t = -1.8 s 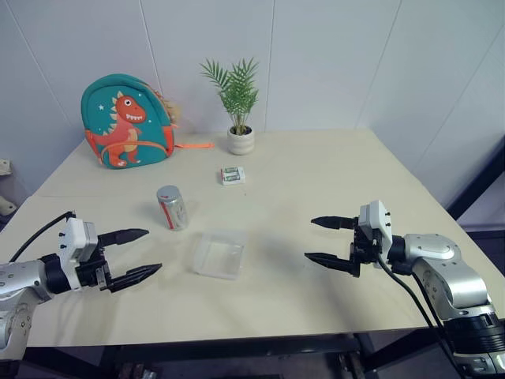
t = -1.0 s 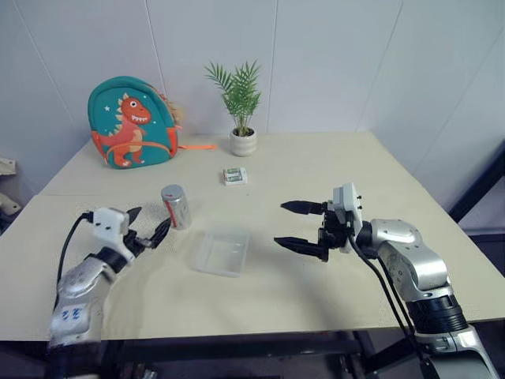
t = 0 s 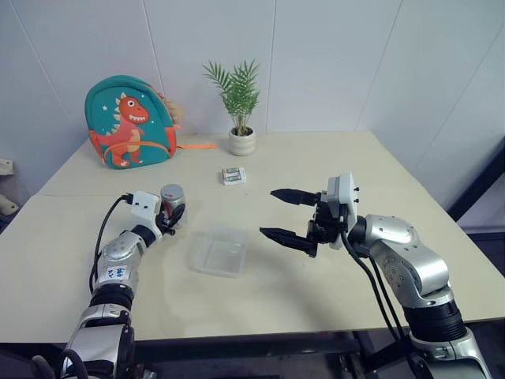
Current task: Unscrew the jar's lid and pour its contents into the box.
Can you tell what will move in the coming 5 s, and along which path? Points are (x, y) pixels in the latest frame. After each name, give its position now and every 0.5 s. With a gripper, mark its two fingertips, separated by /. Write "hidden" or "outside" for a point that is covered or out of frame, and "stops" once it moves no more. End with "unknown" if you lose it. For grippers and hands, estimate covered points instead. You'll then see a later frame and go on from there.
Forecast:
silver jar with red stripe: (175, 209) (194, 216) (219, 223) (224, 223) (227, 223) (232, 238) (238, 253) (232, 243) stops
round gray lid: (172, 192) (191, 199) (217, 206) (221, 205) (225, 205) (230, 218) (236, 232) (230, 222) stops
left gripper: (163, 197)/(185, 204) (189, 204)/(206, 216) (218, 211)/(230, 227) (221, 211)/(234, 226) (223, 211)/(238, 226) (231, 224)/(243, 242) (239, 238)/(249, 259) (234, 230)/(243, 250) (236, 229)/(244, 247) stops
right gripper: (270, 193)/(259, 229) (244, 188)/(227, 220) (225, 185)/(203, 211) (224, 189)/(206, 210) (224, 193)/(209, 208) (227, 206)/(221, 228) (230, 219)/(234, 247) (229, 204)/(226, 239) (219, 193)/(211, 227) (220, 196)/(210, 228) (223, 201)/(214, 232)

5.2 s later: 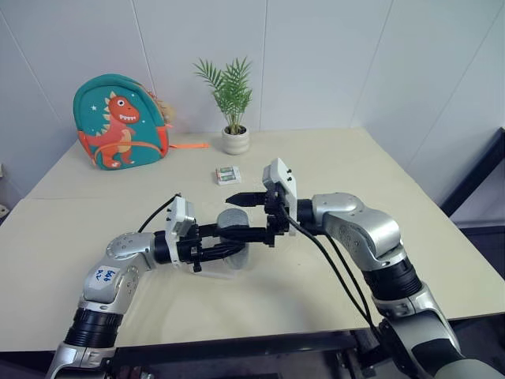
round gray lid: (233, 220) (230, 219) (230, 219) (232, 217) (232, 217) (231, 218) (231, 218) (231, 218) (231, 217) (231, 217) (225, 195)
right gripper: (225, 201)/(215, 231) (276, 189)/(267, 212) (252, 195)/(245, 223) (222, 200)/(211, 230) (223, 197)/(211, 228) (235, 199)/(227, 229) (242, 201)/(234, 230) (243, 201)/(240, 231) (226, 202)/(220, 233) (223, 203)/(216, 231) (215, 186)/(210, 203)

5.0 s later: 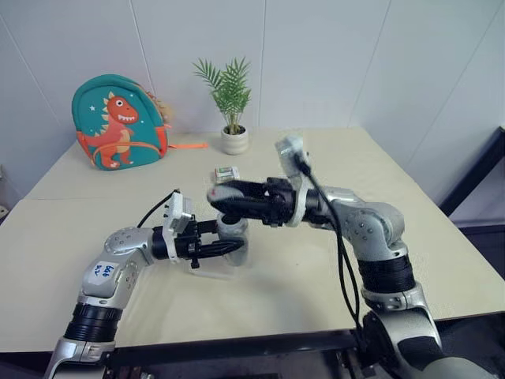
silver jar with red stripe: (234, 238) (223, 229) (223, 221) (208, 216) (192, 212) (181, 208) (197, 189) (210, 192) (170, 198) (122, 201) (107, 221)
round gray lid: (225, 195) (302, 199) (319, 240) (317, 245) stops
small brown bean: hidden hidden hidden hidden hidden hidden hidden (237, 246) (228, 254) (224, 259) (224, 259)
left gripper: (236, 225)/(245, 242) (226, 216)/(235, 233) (226, 208)/(235, 224) (210, 204)/(221, 218) (193, 201)/(206, 213) (179, 197)/(195, 210) (197, 189)/(211, 183) (212, 196)/(224, 190) (167, 196)/(183, 194) (113, 193)/(133, 195) (94, 212)/(119, 215)
right gripper: (215, 186)/(210, 203) (298, 189)/(287, 203) (320, 229)/(305, 240) (311, 223)/(296, 246) (299, 213)/(290, 248) (295, 216)/(287, 253) (287, 213)/(277, 248) (280, 208)/(268, 240) (276, 206)/(265, 239) (271, 204)/(261, 237) (262, 201)/(253, 235)

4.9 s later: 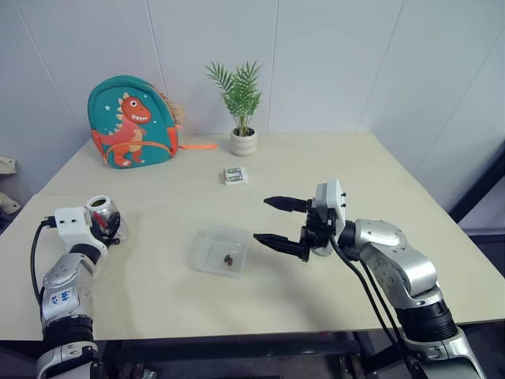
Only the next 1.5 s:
left gripper: (97, 208)/(118, 212) (80, 224)/(123, 230) (58, 257)/(98, 257) (144, 228)/(167, 254)
right gripper: (264, 201)/(253, 235) (258, 201)/(249, 236) (265, 205)/(257, 240) (285, 210)/(276, 244)

